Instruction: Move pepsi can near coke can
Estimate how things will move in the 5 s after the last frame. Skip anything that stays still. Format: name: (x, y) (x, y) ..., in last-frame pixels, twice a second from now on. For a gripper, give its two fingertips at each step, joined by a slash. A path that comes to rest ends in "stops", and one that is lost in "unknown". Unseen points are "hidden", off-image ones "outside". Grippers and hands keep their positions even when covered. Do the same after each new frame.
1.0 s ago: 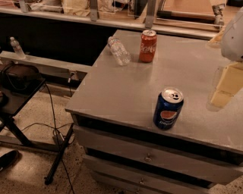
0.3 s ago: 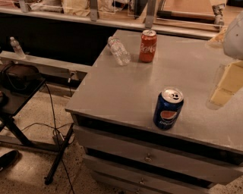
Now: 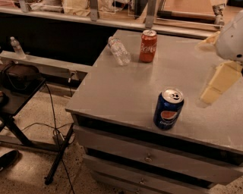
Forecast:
blue Pepsi can: (168, 109) (168, 109) (168, 109) (168, 109) (168, 109) (168, 103) (169, 87) (164, 53) (159, 22) (164, 24) (177, 25)
robot gripper: (201, 105)/(197, 47) (185, 109)/(181, 54) (178, 123)/(174, 69) (172, 128)/(168, 79) (166, 122)/(165, 87) (163, 109)/(163, 85) (163, 91)/(164, 68) (158, 55)/(159, 35) (151, 23)/(153, 6) (155, 24)/(158, 8) (167, 25)/(170, 10)

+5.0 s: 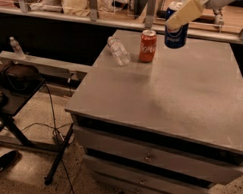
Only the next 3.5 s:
blue Pepsi can: (177, 25) (184, 30) (182, 41) (176, 43) (169, 46) (164, 49) (161, 52) (161, 52)
robot gripper: (167, 25)/(170, 10) (175, 30)/(178, 16) (174, 38)/(177, 27) (168, 41)/(171, 29) (162, 43)/(166, 32) (156, 46)/(161, 34) (150, 50)/(159, 33) (162, 54)/(171, 34)

